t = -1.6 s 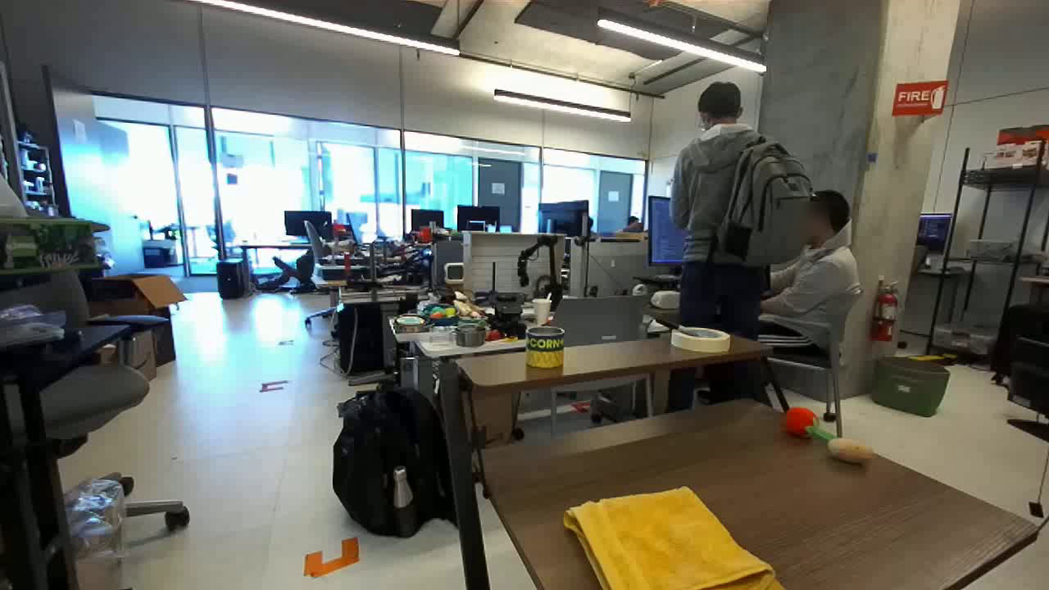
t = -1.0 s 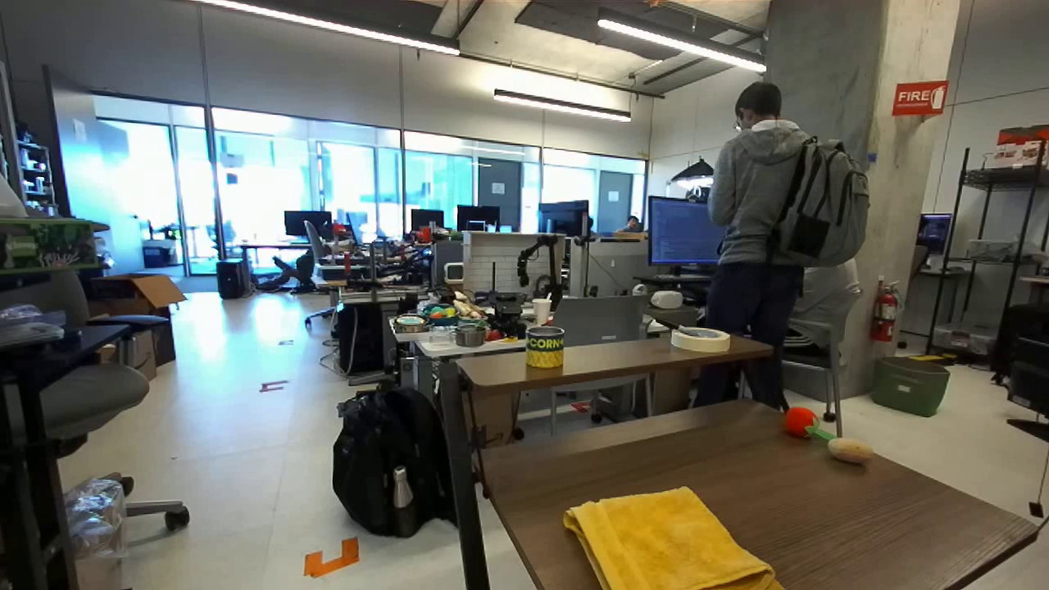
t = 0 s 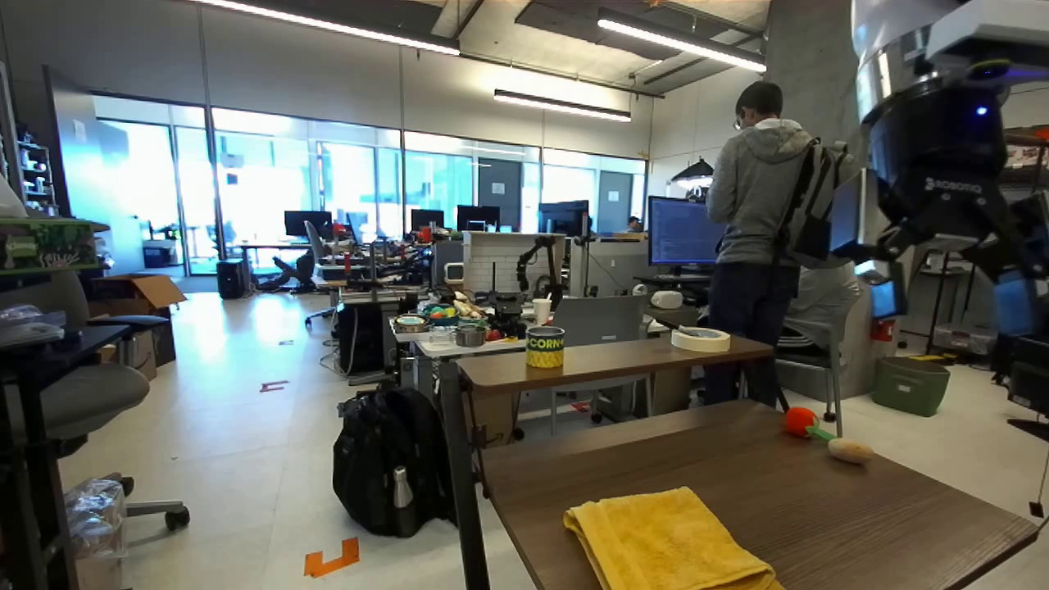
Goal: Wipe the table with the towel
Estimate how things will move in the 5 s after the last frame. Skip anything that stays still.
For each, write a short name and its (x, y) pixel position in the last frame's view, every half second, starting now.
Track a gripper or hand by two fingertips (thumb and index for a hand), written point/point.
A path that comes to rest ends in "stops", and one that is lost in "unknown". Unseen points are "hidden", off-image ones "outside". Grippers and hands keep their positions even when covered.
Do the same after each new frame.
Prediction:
gripper: (1021, 332)/(899, 318) outside/(1037, 381) (838, 338)/(749, 302) (736, 321)/(673, 279) (741, 322)/(678, 291) (710, 346)/(654, 340) (693, 351)/(643, 349) (776, 406)/(722, 407) (714, 452)/(665, 467) (706, 471)/(656, 491) (700, 520)/(649, 540)

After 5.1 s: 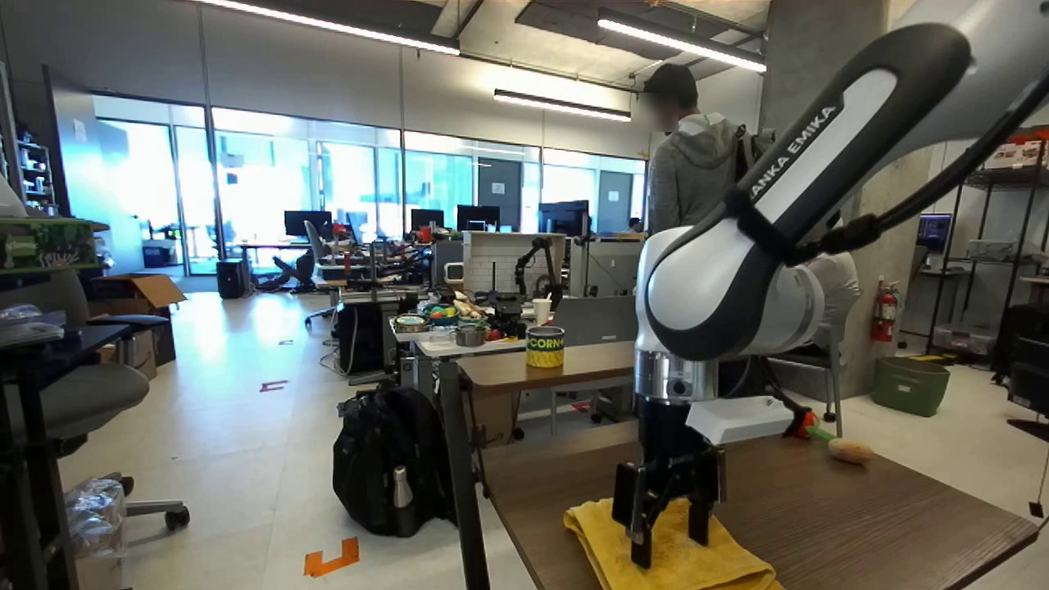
yellow towel: (669, 547) (673, 533) (697, 501) (703, 480) (676, 485) (687, 465) (710, 455) (643, 474) (607, 484) (638, 478) (640, 509)
human hand on the left: outside outside (660, 225)/(655, 231) (653, 226)/(647, 232) (636, 231)/(626, 234) outside (670, 303)/(664, 308) outside outside outside outside
gripper: (696, 538)/(645, 559) (674, 558)/(622, 579) (723, 494)/(670, 500) (741, 476)/(687, 472) (662, 505)/(605, 504) (704, 460)/(651, 461) (744, 451)/(691, 451) (652, 473)/(599, 475) (618, 481)/(563, 482) (680, 472)/(627, 466) (705, 491)/(649, 487)

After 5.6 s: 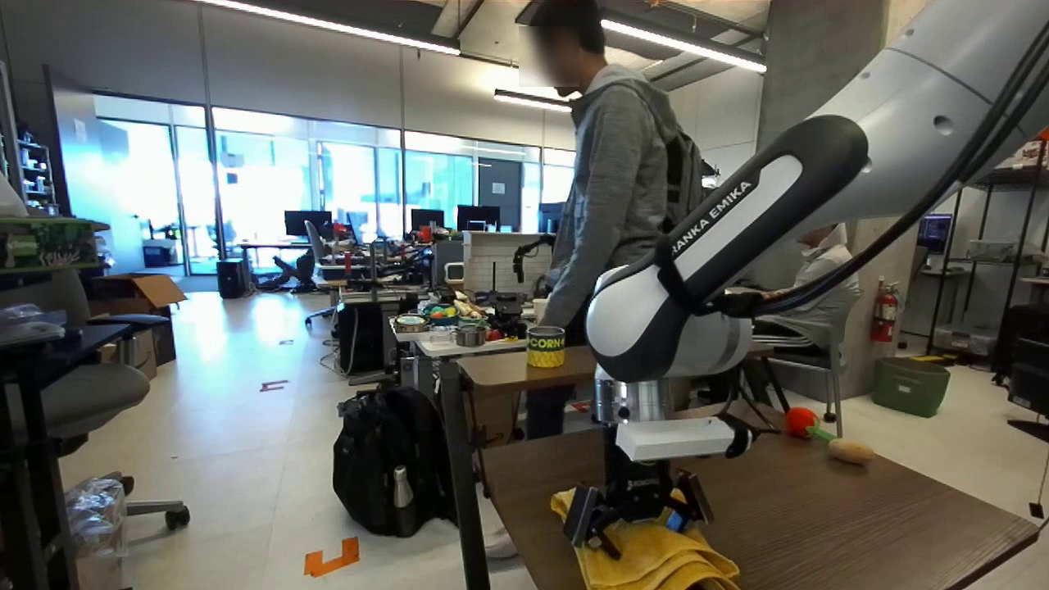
yellow towel: (643, 546) (703, 521) (764, 497) (767, 505) (777, 511) (768, 509) (736, 535) (719, 556) (740, 538) (776, 505) (707, 513)
human hand on the right: outside outside outside (374, 331)/(372, 343) outside outside (549, 298)/(547, 315) outside outside outside outside
gripper: (677, 565)/(611, 579) (744, 548)/(675, 551) (794, 522)/(725, 511) (796, 517)/(726, 512) (808, 521)/(736, 512) (797, 515)/(727, 502) (768, 549)/(696, 544) outside (785, 549)/(714, 535) (822, 518)/(752, 496) (732, 534)/(663, 515)

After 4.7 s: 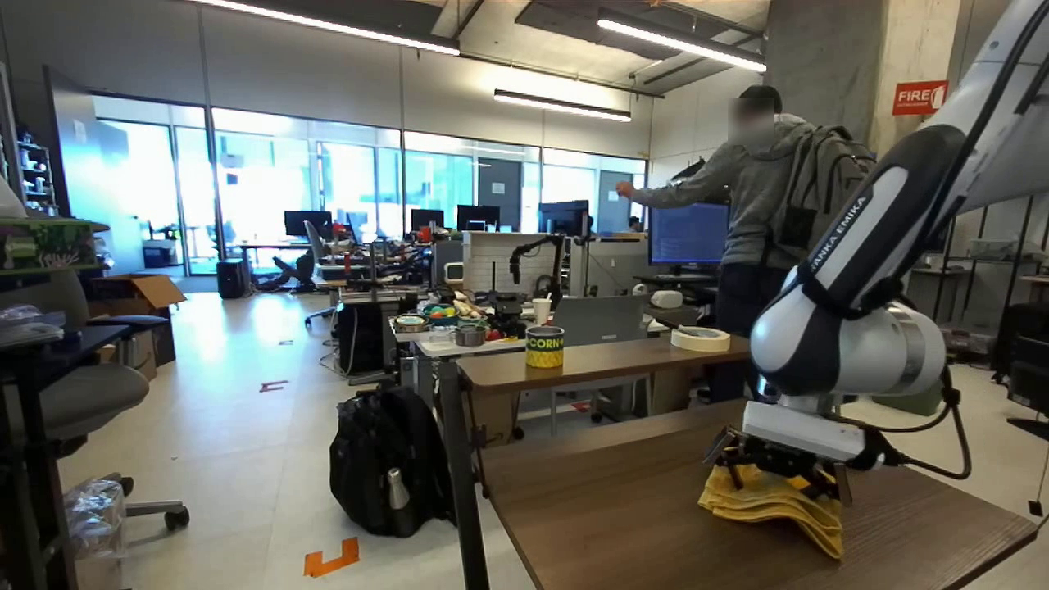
yellow towel: (774, 501) (681, 516) (700, 480) (740, 463) (691, 472) (638, 494) (681, 485) (749, 477) (780, 487) (808, 479) (808, 454)
human hand on the left: (621, 195)/(616, 192) outside outside (665, 233)/(661, 231) outside outside outside (620, 275)/(615, 284) (618, 264)/(613, 271) (630, 273)/(625, 281) (647, 205)/(644, 211)
gripper: (801, 522)/(731, 500) (706, 536)/(637, 519) (719, 501)/(659, 483) (779, 480)/(723, 460) (712, 489)/(655, 472) (635, 511)/(576, 498) (698, 492)/(642, 482) (773, 482)/(715, 478) (806, 488)/(742, 495) (823, 469)/(766, 489) (825, 450)/(779, 472)

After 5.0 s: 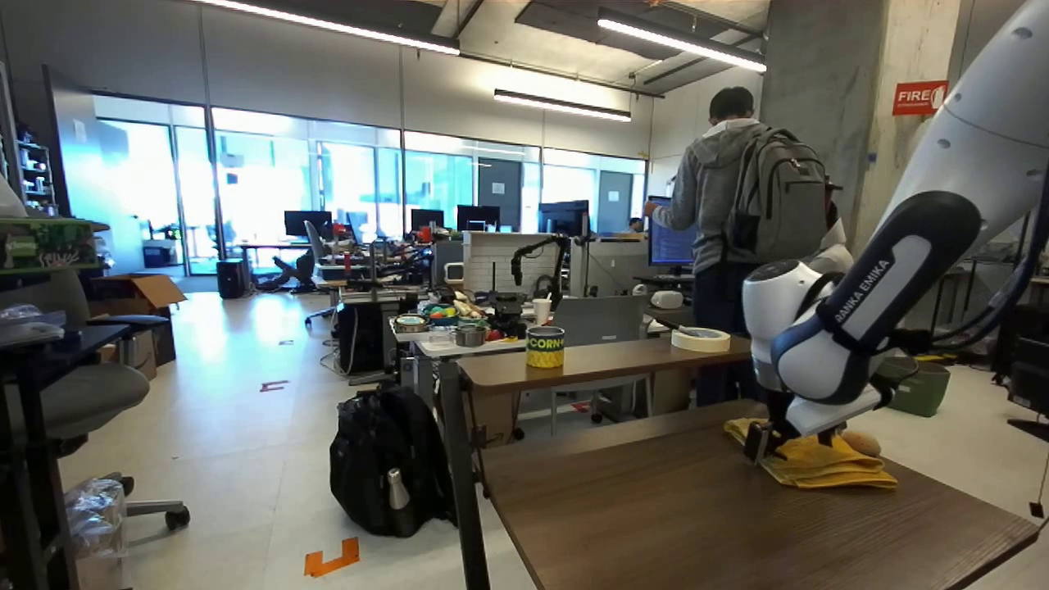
yellow towel: (808, 454) (813, 459) (807, 460) (800, 461) (793, 462) (752, 487) (800, 516) (812, 493) (810, 477) stops
gripper: (825, 450)/(779, 472) (823, 445)/(784, 458) (785, 435)/(753, 442) (801, 449)/(769, 457) (781, 479)/(753, 487) (737, 507)/(720, 521) (793, 536)/(785, 553) (801, 496)/(787, 512) (787, 401)/(762, 398) (783, 377)/(748, 379) (810, 404)/(769, 414)

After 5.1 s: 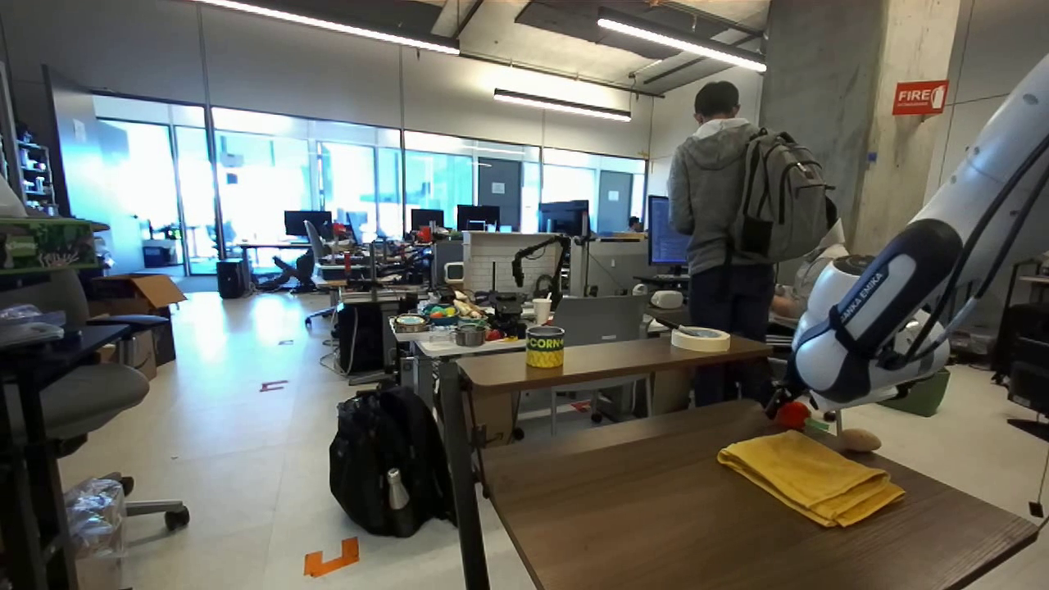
red plush tomato: (792, 415) (778, 415) (726, 415) (634, 432) (581, 451) (572, 461) stops
gripper: (812, 406)/(769, 416) (788, 420)/(762, 426) (716, 424)/(715, 425) (608, 435)/(608, 435) (555, 462)/(555, 462) (550, 471)/(547, 474) (568, 453)/(548, 474) (671, 402)/(640, 428) (828, 424)/(789, 441) (877, 416)/(828, 411) (879, 428)/(827, 417)

